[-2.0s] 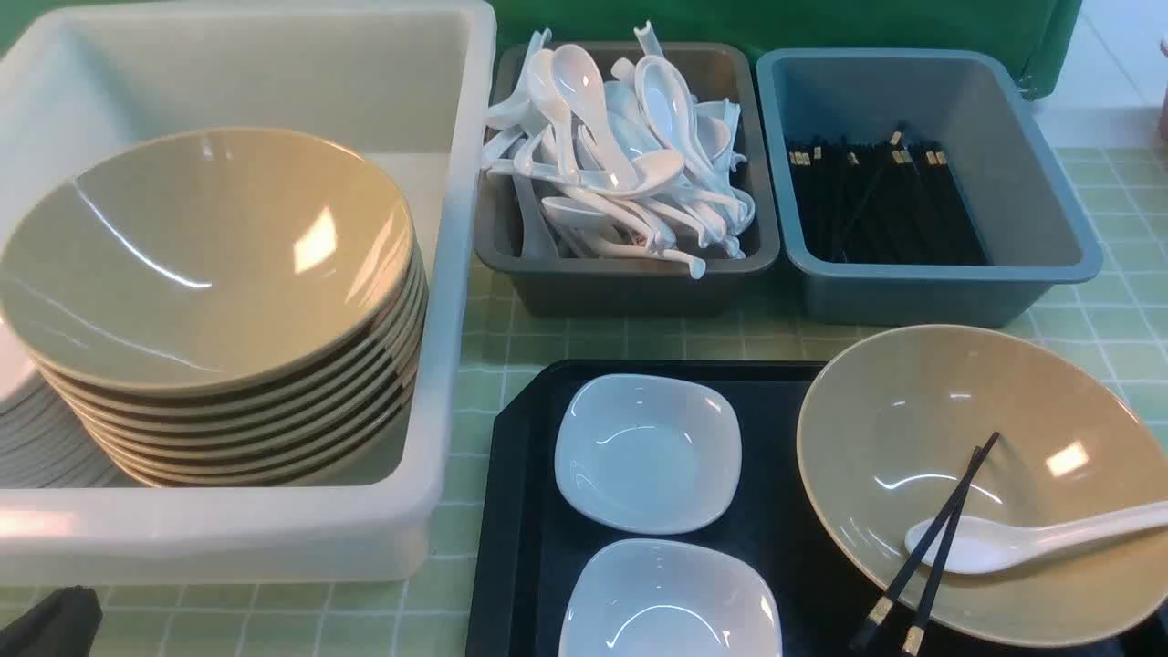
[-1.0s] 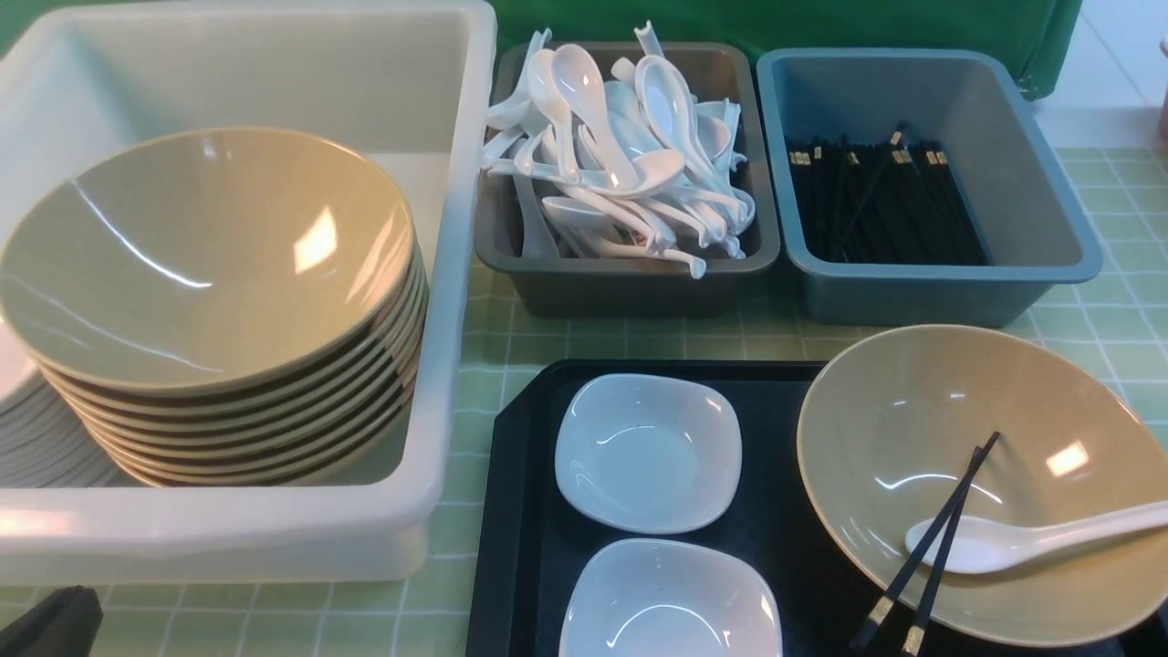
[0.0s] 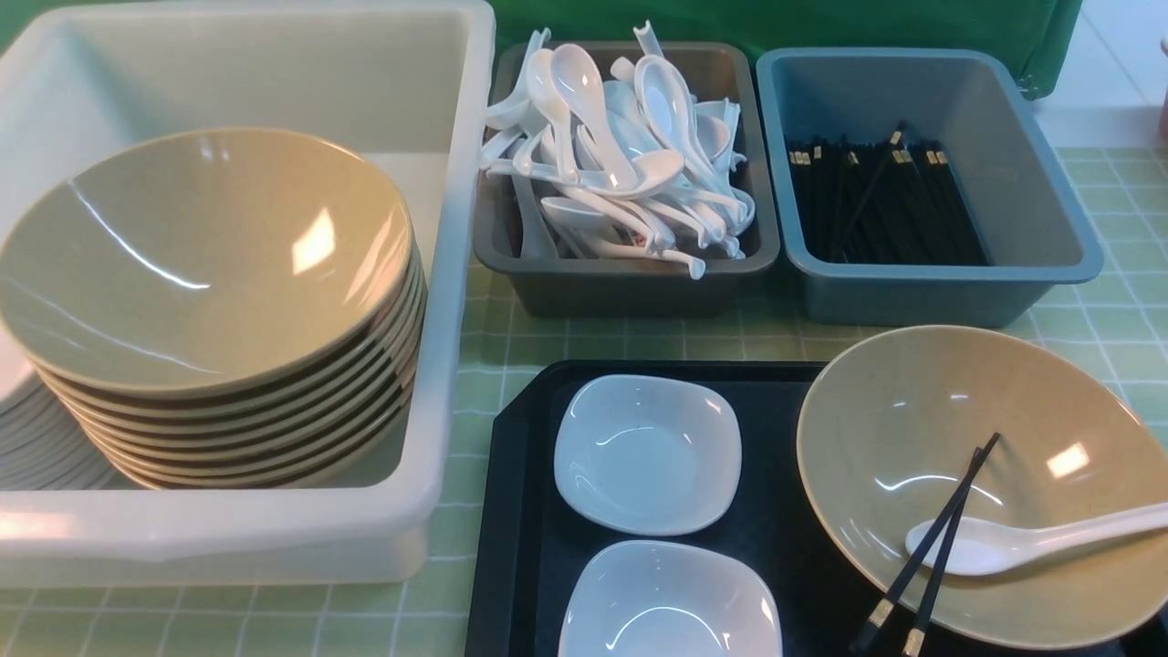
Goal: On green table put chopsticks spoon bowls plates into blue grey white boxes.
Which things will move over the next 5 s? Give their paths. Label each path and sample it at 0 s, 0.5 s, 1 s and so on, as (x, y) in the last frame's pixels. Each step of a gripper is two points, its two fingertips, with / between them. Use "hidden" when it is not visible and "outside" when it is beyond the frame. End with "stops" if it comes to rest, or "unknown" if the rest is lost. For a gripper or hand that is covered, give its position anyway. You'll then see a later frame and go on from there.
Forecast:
black chopstick with gold band: (927, 540) (927, 540) (927, 540) (927, 540) (927, 540) (924, 542) (950, 524) (981, 456) (966, 314) (897, 152) (876, 182)
black chopstick with gold band: (942, 555) (942, 555) (942, 555) (942, 555) (942, 555) (942, 555) (961, 540) (988, 473) (971, 327) (899, 161) (879, 192)
robot's left gripper: outside outside (70, 258)/(71, 258) (384, 440)/(384, 440) (403, 456)/(403, 456) (404, 465)/(404, 465) (404, 466)/(405, 466) (404, 454)/(404, 454) (413, 439)/(413, 439) (513, 370)/(513, 370) (520, 413)/(520, 413)
robot's right gripper: outside outside outside (994, 483)/(1049, 472) (914, 502)/(997, 540) (894, 532)/(957, 564) (924, 534)/(933, 537) (941, 501)/(950, 502) (918, 209)/(925, 212) (866, 132)/(871, 136) (860, 156)/(880, 169)

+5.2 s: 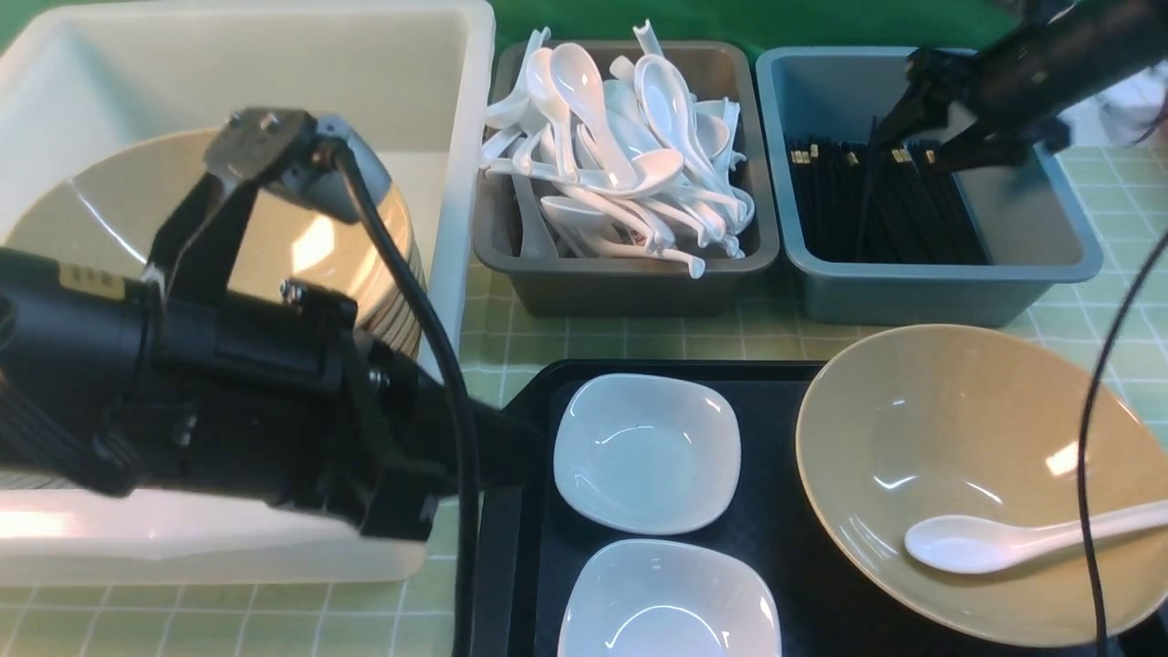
white soup spoon: (1037, 538) (1037, 538) (1037, 538) (1043, 543) (996, 482) (853, 314) (710, 146) (613, 59) (589, 86) stops
robot's left gripper: (520, 454)/(520, 454) (494, 611)/(494, 611) (450, 651)/(450, 651) (443, 648)/(443, 648) (442, 648)/(442, 648) (429, 533)/(430, 533) (413, 487)/(414, 487) (413, 489)/(413, 489) (412, 493)/(412, 494) (492, 454)/(542, 475) (759, 451)/(844, 465)
robot's right gripper: (878, 134)/(930, 157) (938, 326)/(980, 275) (1037, 477)/(1031, 396) (1113, 580)/(1094, 497) (1097, 524)/(1095, 504) (908, 302)/(913, 284) (646, 79)/(659, 78) (606, 65)/(640, 66) outside (970, 286)/(994, 254) (1141, 546)/(1144, 542)

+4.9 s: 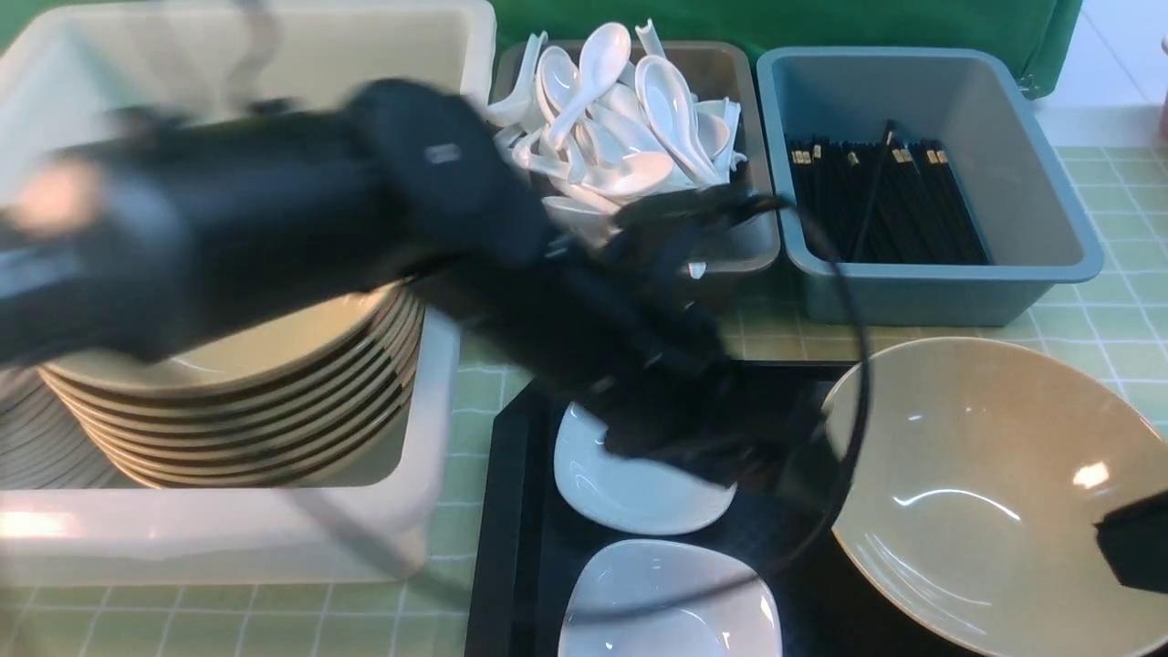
large tan bowl: (1011, 500) (1011, 500) (940, 433) (657, 138) (147, 142) (207, 231) (204, 238) stops
small white square dish: (648, 453) (648, 453) (648, 453) (648, 453) (648, 453) (648, 453) (648, 453) (648, 453) (646, 453) (683, 455) (891, 474)
robot's left gripper: (727, 475)/(812, 500) (826, 452)/(876, 454) (812, 394)/(815, 394) (426, 31)/(428, 30) outside (53, 282)/(60, 277) outside/(60, 233) (10, 158)/(140, 137) (454, 406)/(519, 439) (476, 415)/(511, 432) (482, 377)/(517, 395)
robot's right gripper: (1118, 541)/(1120, 537) outside outside (1019, 346)/(1021, 339) (676, 280)/(680, 273) (647, 302)/(654, 293) (691, 321)/(716, 303) (771, 447)/(817, 442) (719, 469)/(760, 475) (716, 454)/(722, 456) (968, 467)/(974, 467)

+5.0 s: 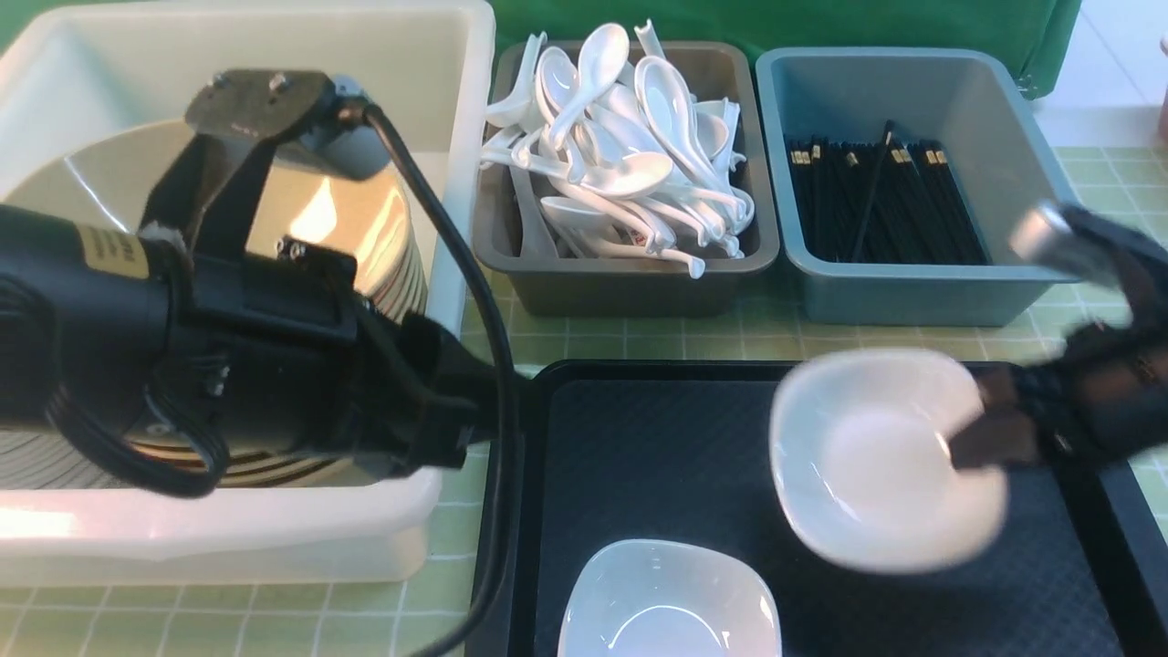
small white square dish: (887, 460) (925, 568) (933, 573) (933, 573) (933, 573) (948, 565) (697, 140) (182, 135) hidden hidden hidden
robot's left gripper: (480, 387)/(515, 405) (499, 336)/(535, 350) (523, 426)/(573, 443) (756, 489)/(818, 502) (798, 515)/(856, 523) (867, 540)/(870, 541) (608, 112)/(611, 112) outside outside outside outside
robot's right gripper: (956, 450)/(962, 451) (1004, 579)/(1015, 581) (1008, 533)/(1076, 539) (1097, 448)/outside (1116, 504)/outside (1125, 501)/outside (1013, 316)/(1017, 306) (448, 315)/(450, 310) (384, 366)/(386, 362) (382, 373)/(385, 367) (335, 344)/(340, 336)

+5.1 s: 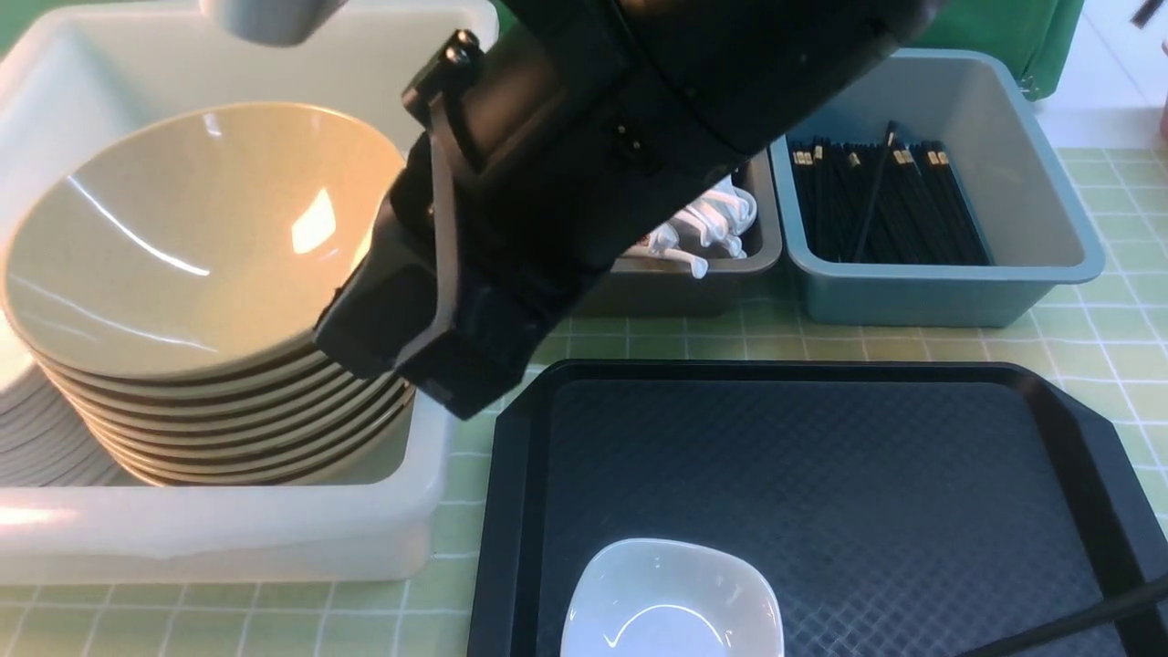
small white square dish: (670, 630) (670, 630) (670, 630) (696, 618) (541, 432) (268, 172) hidden hidden hidden hidden hidden
robot's left gripper: outside (438, 459)/(516, 481) (581, 527)/(652, 552) (623, 603)/(652, 614) (604, 421)/(606, 422) outside outside outside outside (298, 308)/(352, 314) outside
robot's right gripper: (336, 341)/(342, 332) (555, 376)/(558, 362) (799, 409)/(799, 391) (782, 460)/(784, 439) (768, 435)/(770, 411) (417, 392)/(424, 368) (274, 310)/(283, 283) (282, 326)/(290, 296) (301, 336)/(311, 306) (821, 120)/(840, 105) outside

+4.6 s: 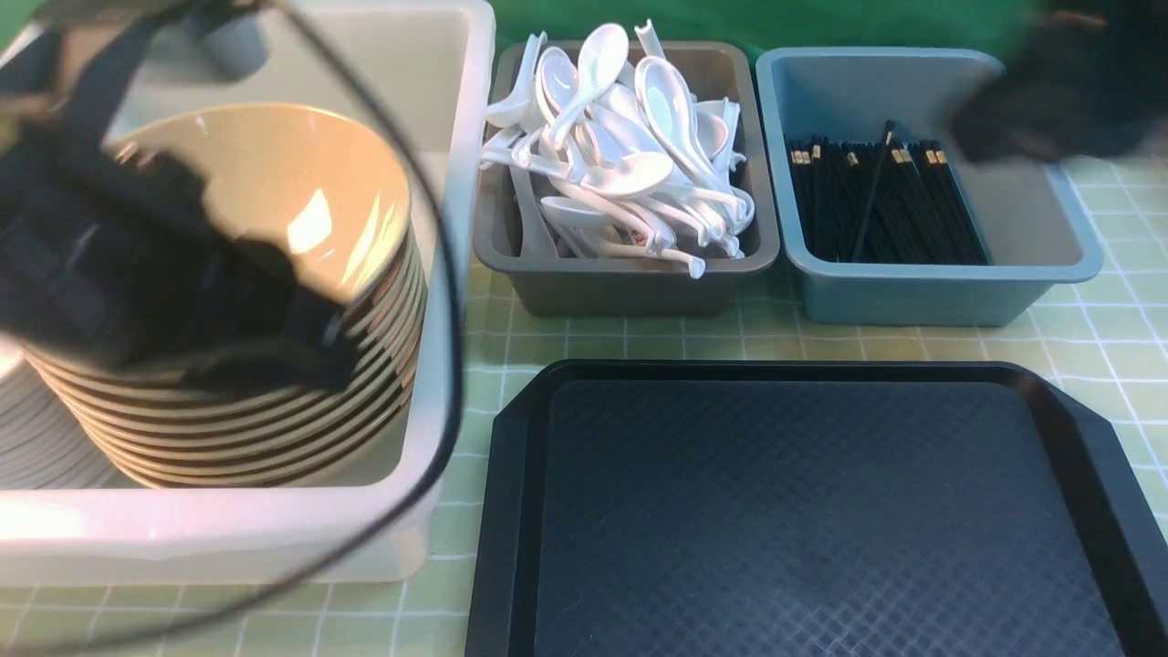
robot's left gripper: (311, 357)/(333, 362) outside outside outside (108, 555)/(108, 555) (121, 586)/(121, 586) stops
robot's right gripper: (960, 135)/(980, 119) outside outside outside outside outside outside outside outside outside outside

